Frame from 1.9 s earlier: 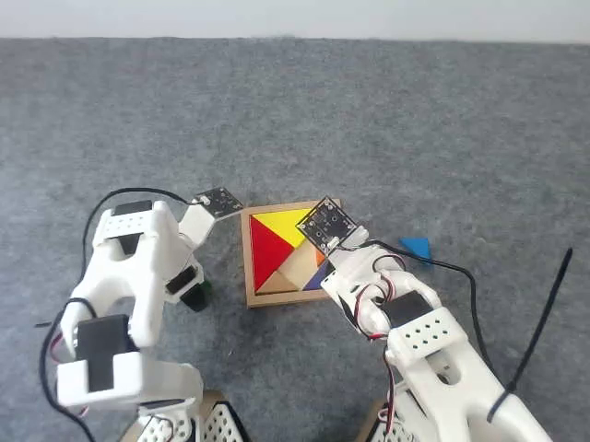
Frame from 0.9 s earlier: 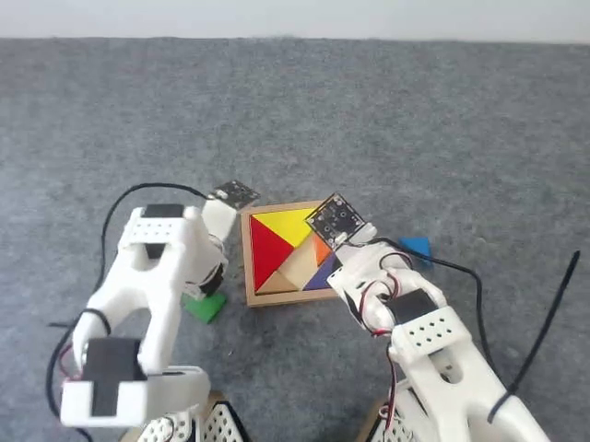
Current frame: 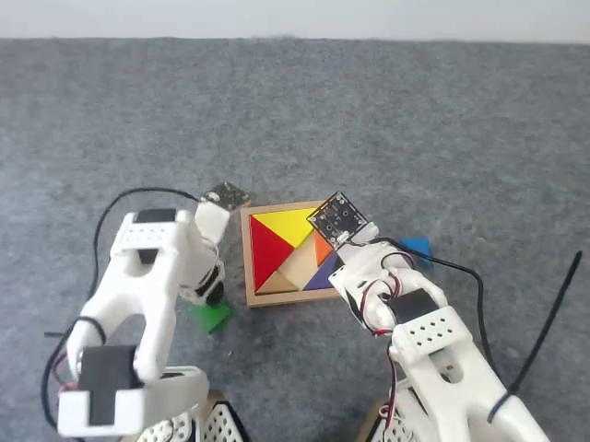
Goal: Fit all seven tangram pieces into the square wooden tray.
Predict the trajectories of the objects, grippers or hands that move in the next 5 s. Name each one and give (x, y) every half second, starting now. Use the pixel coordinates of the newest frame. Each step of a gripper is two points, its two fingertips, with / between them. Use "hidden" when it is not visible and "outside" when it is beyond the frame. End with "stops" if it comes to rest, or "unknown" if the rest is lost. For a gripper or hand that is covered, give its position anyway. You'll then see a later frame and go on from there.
green square piece: (210, 313) (215, 329) (217, 335) (217, 335) (220, 336) (210, 348) (206, 345) (203, 341) (198, 336) (191, 330) (184, 324)
left gripper: (215, 305)/(200, 294) (215, 313)/(202, 302) (210, 327)/(198, 310) (203, 346)/(195, 320) (225, 367)/(220, 324) (222, 365)/(214, 328) (211, 350)/(200, 320) (200, 336)/(187, 312) (193, 323)/(177, 303) (192, 312)/(172, 292) (191, 301)/(167, 281)

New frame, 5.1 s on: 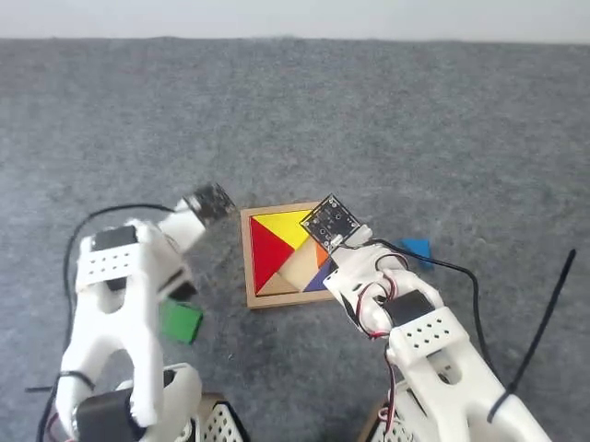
green square piece: (183, 323) (183, 323) (183, 323) (171, 315) (160, 312) (160, 312) (160, 312) (158, 313) (166, 318) (168, 315) (165, 313)
left gripper: (191, 298)/(166, 279) (187, 299)/(151, 274) (192, 343)/(156, 308) (179, 304)/(147, 285) (159, 271)/(126, 264) (163, 281)/(122, 277) (175, 307)/(136, 299) (180, 320)/(140, 307) (185, 324)/(147, 311) (180, 314)/(151, 306) (171, 306)/(151, 301)

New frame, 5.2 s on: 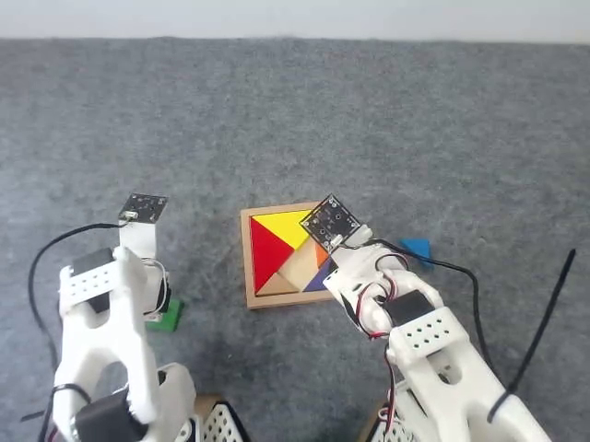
green square piece: (164, 314) (164, 314) (164, 314) (164, 314) (164, 314) (165, 313) (168, 311) (171, 308) (177, 283) hidden (192, 266)
left gripper: (168, 306)/(150, 301) (175, 314)/(147, 307) (179, 317)/(146, 306) (183, 322)/(146, 306) (188, 327)/(146, 305) (188, 333)/(146, 305) (184, 338)/(146, 307) (177, 336)/(150, 306) (183, 303)/(159, 285) (205, 281)/(169, 273) (209, 262)/(171, 259)

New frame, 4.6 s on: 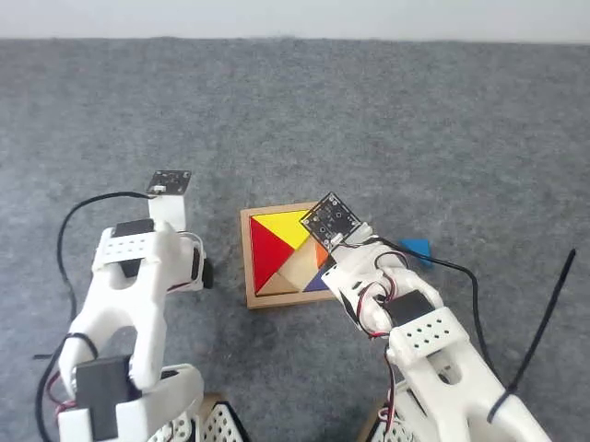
green square piece: hidden (192, 266) (188, 262) (186, 260) (184, 259) (178, 260) (159, 258) hidden hidden (146, 257) (147, 255)
left gripper: (210, 281)/(171, 273) (208, 258)/(171, 256) (213, 262)/(171, 254) (212, 260)/(171, 248) (209, 259)/(168, 246) (203, 261)/(163, 247) (180, 261)/(143, 249) (171, 268)/(130, 257) (169, 262)/(128, 258) (167, 253)/(128, 258) (167, 252)/(130, 256)

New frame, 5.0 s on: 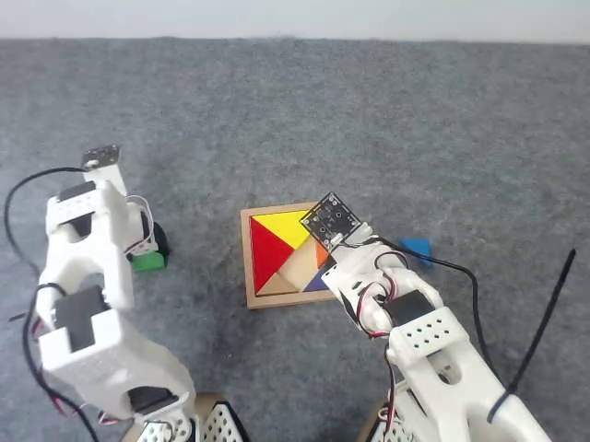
green square piece: (147, 255) (160, 257) hidden hidden hidden hidden hidden hidden hidden hidden hidden
square wooden tray with tangram pieces: (296, 253) (296, 253) (296, 253) (296, 253) (296, 253) (296, 253) (296, 253) (296, 253) (298, 253) (307, 253) (311, 252)
left gripper: (167, 252)/(130, 256) (173, 252)/(143, 255) (190, 251)/(158, 250) (204, 253)/(170, 249) (206, 262)/(173, 256) (211, 260)/(178, 254) (238, 252)/(207, 243) (266, 244)/(235, 232) (293, 241)/(264, 227) (322, 260)/(295, 242) (328, 268)/(301, 249)
right gripper: (330, 261)/(347, 248) (330, 261)/(347, 248) (330, 261)/(347, 248) (330, 261)/(347, 248) (330, 261)/(347, 248) (332, 259)/(349, 246) (340, 250)/(358, 239) (349, 242)/(368, 232) (359, 233)/(379, 225) (373, 224)/(396, 219) (384, 220)/(407, 216)

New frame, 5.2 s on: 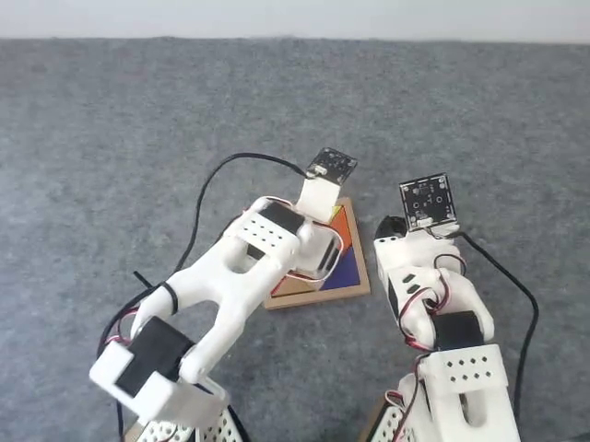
small blue triangle piece: hidden hidden hidden (419, 249) (419, 249) (419, 249) hidden hidden (416, 235) stops
left gripper: (324, 268)/(298, 250) (326, 264)/(297, 244) (290, 233)/(248, 223) (253, 202)/(199, 201) (218, 181)/(163, 190) (208, 183)/(160, 190) stops
right gripper: (387, 219)/(410, 215) (387, 219)/(410, 215) (367, 232)/(389, 225) (347, 245)/(368, 235) (321, 263)/(339, 248) (345, 258)/(364, 240) (400, 250)/(420, 232) (419, 242)/(437, 226) (439, 234)/(455, 220) (430, 236)/(457, 231) (403, 227)/(435, 234)

